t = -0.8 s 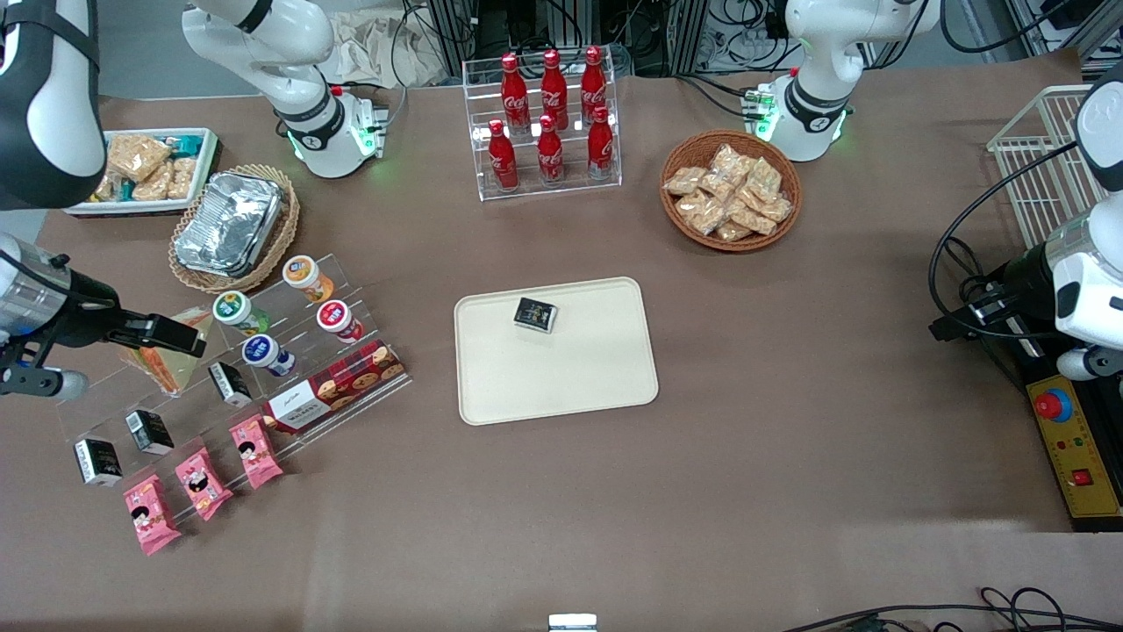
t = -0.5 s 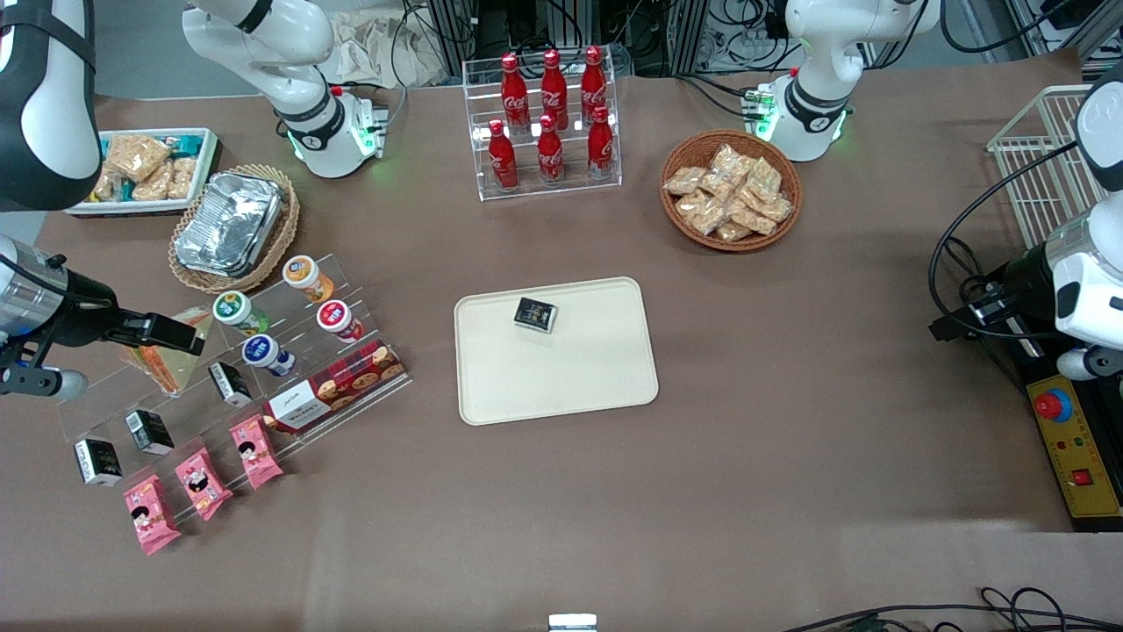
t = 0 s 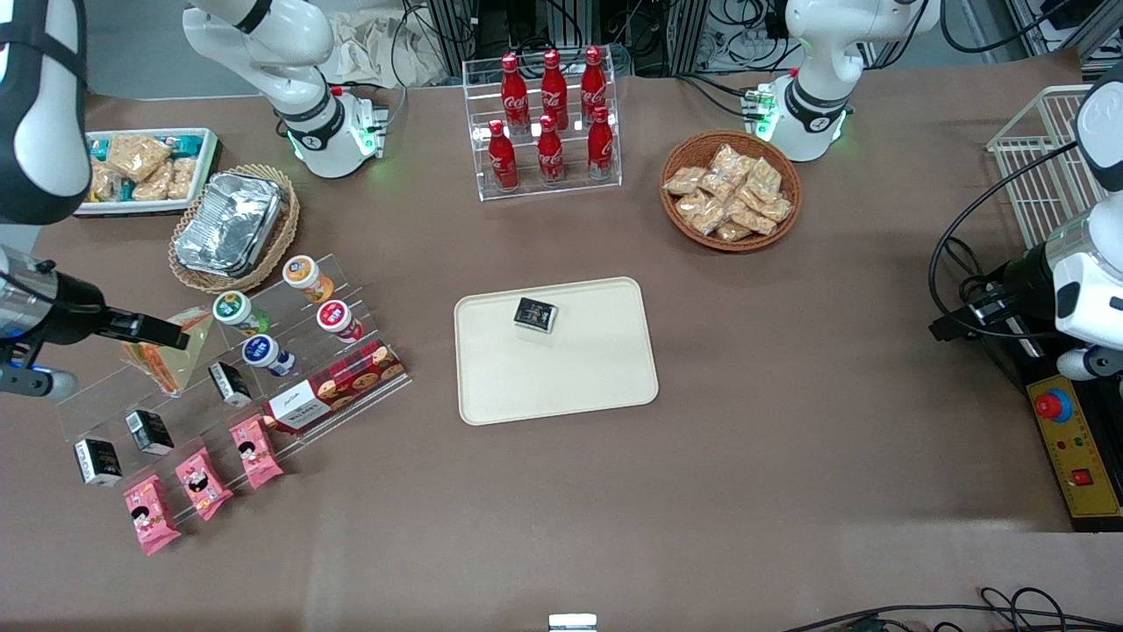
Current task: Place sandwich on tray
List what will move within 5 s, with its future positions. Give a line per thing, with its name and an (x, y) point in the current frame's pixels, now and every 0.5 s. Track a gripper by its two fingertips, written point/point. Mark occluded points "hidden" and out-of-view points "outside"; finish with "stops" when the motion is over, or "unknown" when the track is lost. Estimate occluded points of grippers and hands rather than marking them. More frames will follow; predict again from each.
wrapped triangular sandwich: (172, 349) (172, 349) (172, 349) (172, 349) (172, 349) (172, 349) (171, 349) (143, 334) (136, 312) (204, 301) (308, 297)
gripper: (132, 333)/(188, 342) (109, 320)/(161, 335) (106, 326)/(155, 342) (115, 338)/(163, 351) (128, 341)/(174, 354) (141, 342)/(177, 352) (151, 346)/(170, 350) (126, 339)/(136, 341) (98, 309)/(111, 310) (204, 295)/(217, 300) (294, 282)/(304, 290)

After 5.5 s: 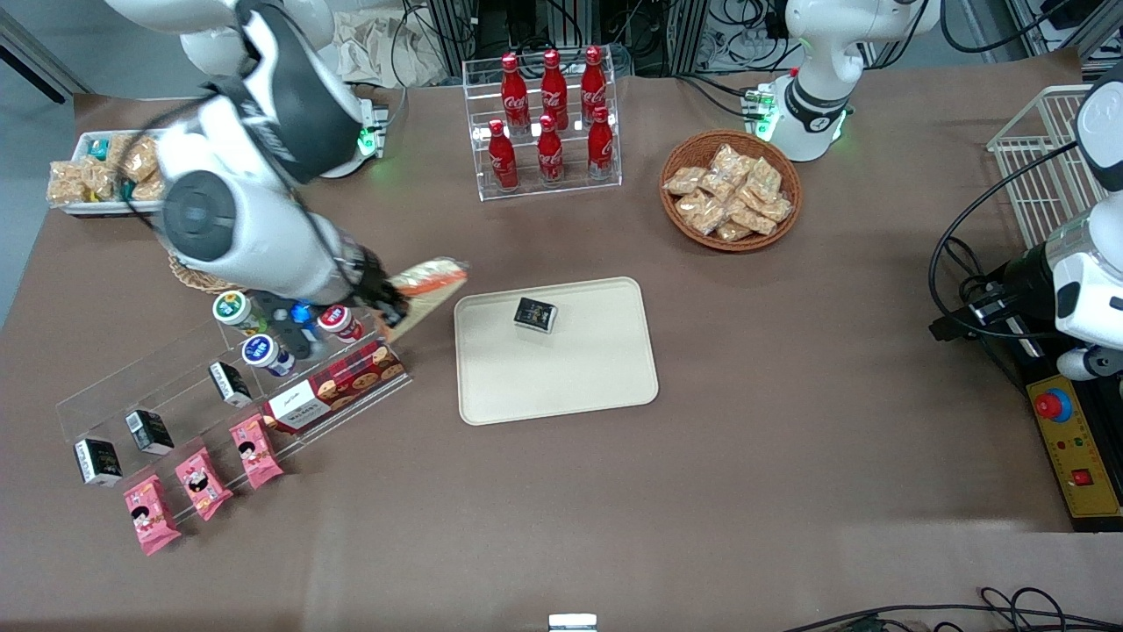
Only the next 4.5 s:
wrapped triangular sandwich: (421, 291) (487, 334) (554, 377) stops
gripper: (398, 291)/(406, 301) (500, 333)/(504, 344) (537, 373)/(539, 383) (542, 371)/(544, 382) (547, 369)/(549, 379) (540, 364)/(548, 394) (534, 360)/(546, 396) (476, 314)/(511, 349) (357, 293)/(408, 312) (171, 290)/(228, 295)

